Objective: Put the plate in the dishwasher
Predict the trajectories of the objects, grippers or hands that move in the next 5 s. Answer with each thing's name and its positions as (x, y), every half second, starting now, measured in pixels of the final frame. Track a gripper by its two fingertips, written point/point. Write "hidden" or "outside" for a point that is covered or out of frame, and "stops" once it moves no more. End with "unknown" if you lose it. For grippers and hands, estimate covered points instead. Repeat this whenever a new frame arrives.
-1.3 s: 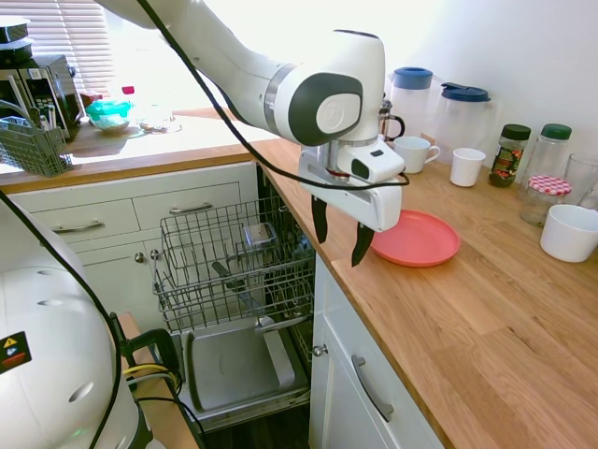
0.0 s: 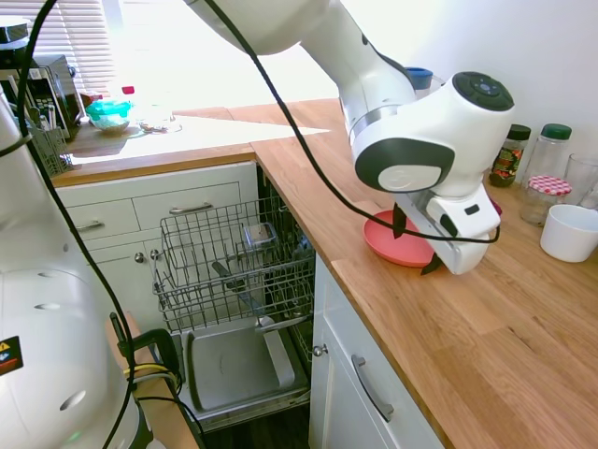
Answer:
red plastic plate: (412, 238) (412, 238) (406, 234) (399, 231) (381, 230) (345, 171) (290, 159) (225, 172) (211, 199) (206, 230) (204, 243)
robot gripper: (396, 239)/(421, 274) (401, 239)/(421, 272) (406, 246)/(416, 267) (409, 251)/(411, 261) (407, 249)/(408, 255) (376, 171)/(379, 178) (311, 146)/(316, 149) (230, 146)/(236, 146) (205, 173)/(211, 170) (200, 202)/(207, 200) (195, 216)/(204, 214)

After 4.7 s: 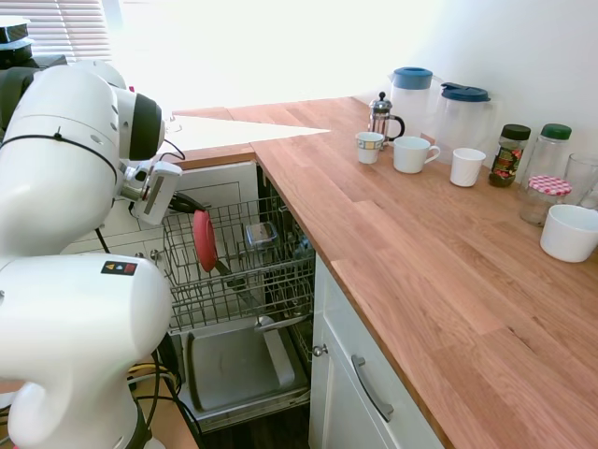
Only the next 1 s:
red plastic plate: (205, 240) (203, 244) (195, 248)
robot gripper: (198, 212)/(206, 210) (193, 216)/(202, 215) (175, 202)/(192, 195)

